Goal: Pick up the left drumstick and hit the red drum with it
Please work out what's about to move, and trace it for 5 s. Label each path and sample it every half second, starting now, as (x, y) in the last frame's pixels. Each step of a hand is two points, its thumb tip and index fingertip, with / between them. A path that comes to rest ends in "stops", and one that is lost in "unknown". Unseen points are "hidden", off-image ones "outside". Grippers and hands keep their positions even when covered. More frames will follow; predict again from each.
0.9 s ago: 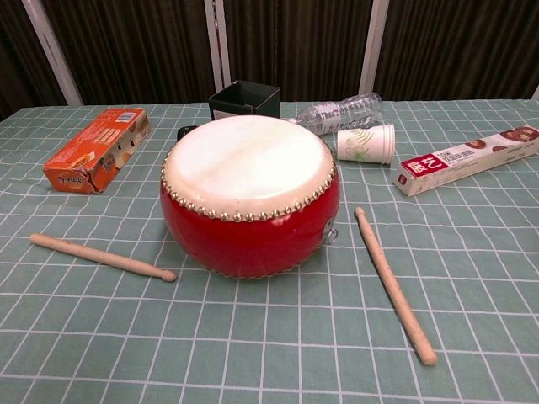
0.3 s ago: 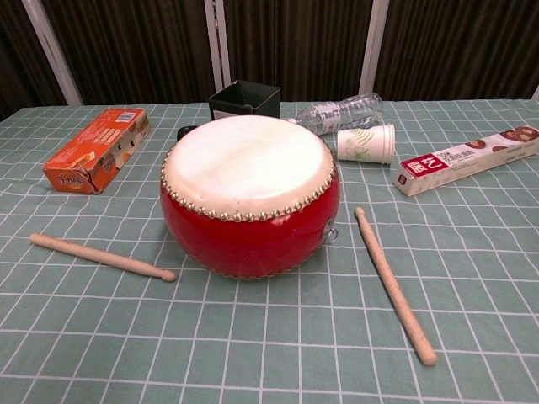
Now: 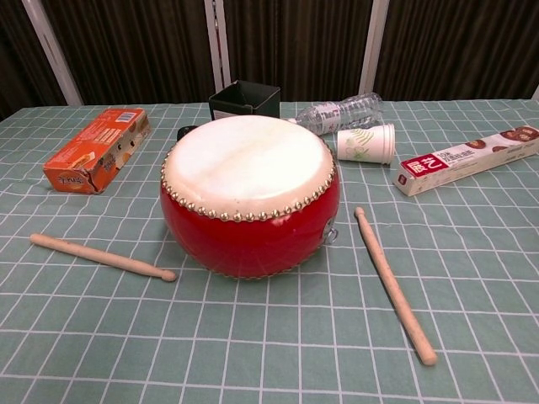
wooden drumstick: (103, 258) (103, 258) (103, 258) (103, 258) (103, 258) (103, 258) (101, 257) (101, 240) (89, 165) (100, 103) (92, 169)
five-fingered robot hand: outside (7, 186)/(37, 142) (43, 242)/(55, 213) (51, 255)/(64, 230) (65, 254)/(78, 232) (82, 256)/(92, 240) (83, 257)/(90, 246) (80, 240)/(86, 231) (65, 170)/(71, 155) (78, 115)/(80, 95) (69, 184)/(73, 167)

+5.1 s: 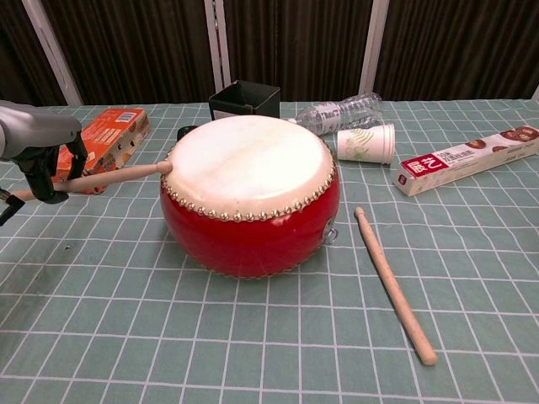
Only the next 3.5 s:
wooden drumstick: (91, 181) (154, 7) (134, 126) (129, 131) (93, 152) (77, 234) (92, 264) (92, 264)
five-fingered robot hand: (67, 196)/(72, 179) (134, 37)/(131, 7) (112, 144)/(114, 125) (105, 148)/(110, 128) (71, 166)/(76, 148) (45, 245)/(61, 219) (25, 293)/(84, 219) outside

